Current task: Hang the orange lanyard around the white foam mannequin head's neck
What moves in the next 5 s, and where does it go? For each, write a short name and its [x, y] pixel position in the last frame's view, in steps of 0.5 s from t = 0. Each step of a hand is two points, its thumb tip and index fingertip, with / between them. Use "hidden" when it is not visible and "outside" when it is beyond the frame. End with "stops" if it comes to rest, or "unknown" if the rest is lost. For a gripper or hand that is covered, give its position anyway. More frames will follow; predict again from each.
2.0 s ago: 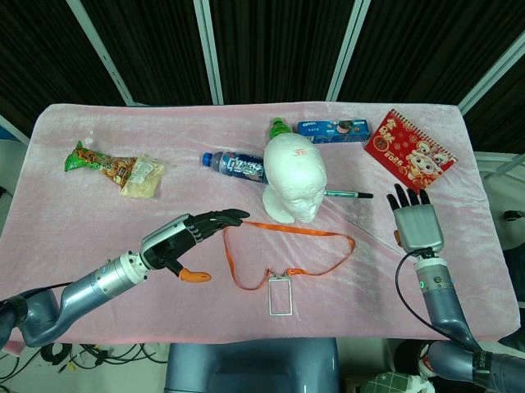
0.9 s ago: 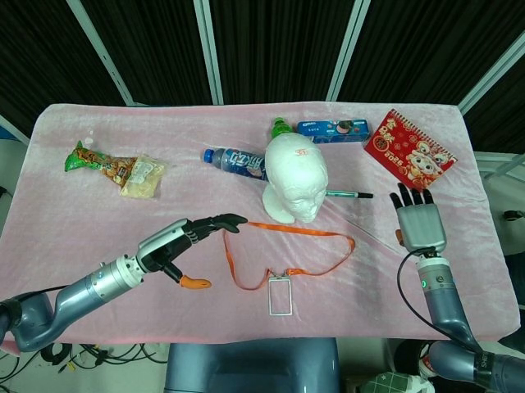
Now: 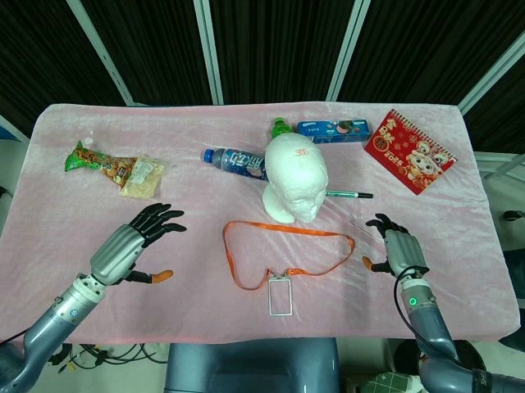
left robot hand: [173, 272]/[186, 229] [167, 278]/[178, 235] [169, 276]/[181, 233] [168, 273]/[180, 233] [167, 272]/[180, 230] [166, 269]/[178, 227] [171, 255]/[181, 219] [185, 234]/[189, 209] [213, 228]/[213, 208] [219, 230]/[218, 212] [225, 232]/[223, 217]
right robot hand: [363, 257]/[366, 224] [345, 246]/[349, 223] [340, 240]/[343, 227] [339, 236]/[341, 228] [337, 234]/[341, 232] stops

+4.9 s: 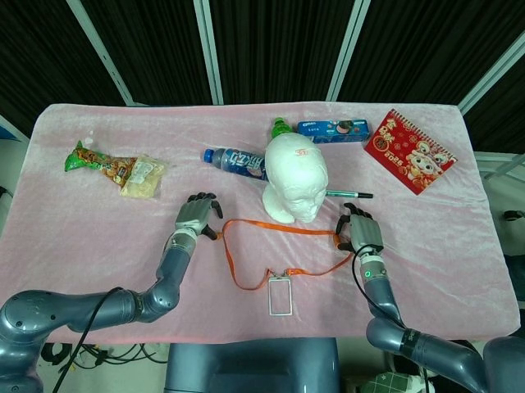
orange lanyard with badge holder: [285, 260] [285, 260] [285, 260] [285, 261] [285, 261] [285, 260] [285, 260] [290, 258] [299, 242] [302, 225] [304, 207]
left robot hand: [224, 233]/[221, 218] [231, 228]/[228, 214] [231, 231]/[229, 221] [226, 228]/[225, 223] [226, 228]/[225, 226] [234, 229]/[232, 227] [235, 230]/[234, 229] [226, 218]/[226, 216] [234, 206]/[232, 205] [236, 192]/[234, 191] [231, 177]/[230, 175]
right robot hand: [336, 234]/[338, 234] [337, 234]/[340, 233] [339, 233]/[341, 233] [340, 234]/[342, 234] [338, 235]/[341, 234] [337, 234]/[340, 234] [346, 231]/[349, 229] [367, 228]/[371, 227] [375, 212]/[378, 210] [378, 195]/[382, 193] [386, 178]/[390, 177]

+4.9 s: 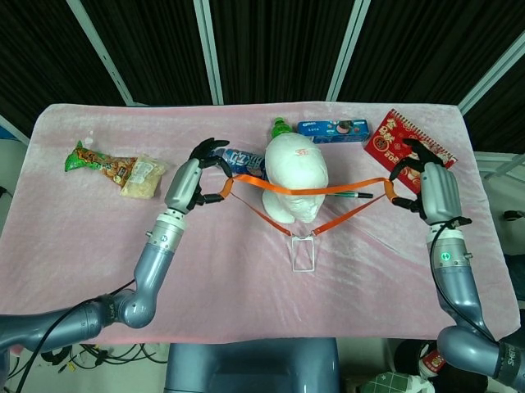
orange lanyard with badge holder: [304, 210] [304, 196] [298, 185] [289, 179] [281, 175] [276, 174] [279, 185] [286, 201] stops
left robot hand: [231, 179]/[231, 176] [231, 173]/[230, 170] [223, 162]/[221, 159] [213, 151]/[211, 148] [207, 146]/[206, 144] [205, 145]/[204, 144] [210, 154]/[204, 141] [217, 165]/[205, 134] [202, 169]/[192, 134] [152, 198]/[140, 161] [92, 239]/[77, 203]
right robot hand: [386, 181]/[390, 179] [386, 169]/[390, 167] [375, 148]/[380, 147] [366, 139]/[371, 138] [353, 131]/[357, 130] [344, 125]/[348, 124] [341, 132]/[348, 114] [351, 142]/[367, 103] [395, 147]/[417, 109] [437, 188]/[450, 146] [430, 233]/[431, 200]

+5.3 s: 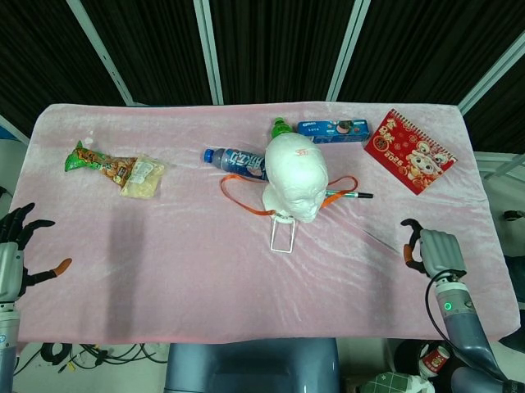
orange lanyard with badge holder: [286, 202] [286, 202] [286, 202] [286, 202] [286, 202] [286, 202] [287, 202] [287, 202] [287, 202] [288, 206] [289, 213]
left robot hand: [71, 260]/[55, 223] [70, 261]/[53, 225] [69, 260]/[52, 225] [68, 260]/[51, 224] [66, 259]/[48, 223] [65, 259]/[46, 223] stops
right robot hand: [407, 245]/[401, 223] [367, 255]/[358, 239] [325, 259]/[314, 244] [307, 254]/[296, 239] [294, 253]/[284, 239] [288, 255]/[279, 243] [285, 259]/[276, 247] [286, 261]/[276, 249] [288, 259]/[279, 246] [290, 269]/[281, 257] [296, 280]/[285, 269]

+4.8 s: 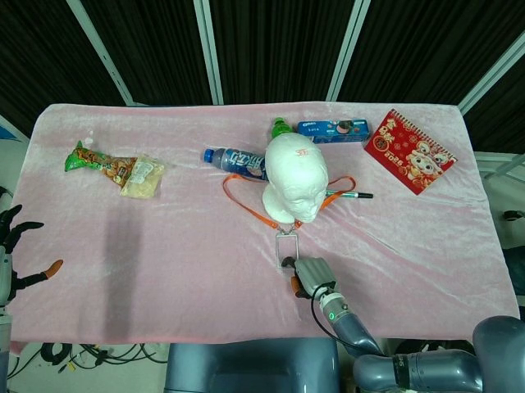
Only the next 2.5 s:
orange lanyard with badge holder: [288, 210] [290, 216] [290, 223] [292, 228] stops
right robot hand: [293, 277]/[282, 265] [300, 286]/[290, 274] [303, 297]/[291, 286] [306, 305]/[294, 292] [327, 289]/[318, 264] [393, 268]/[396, 228]

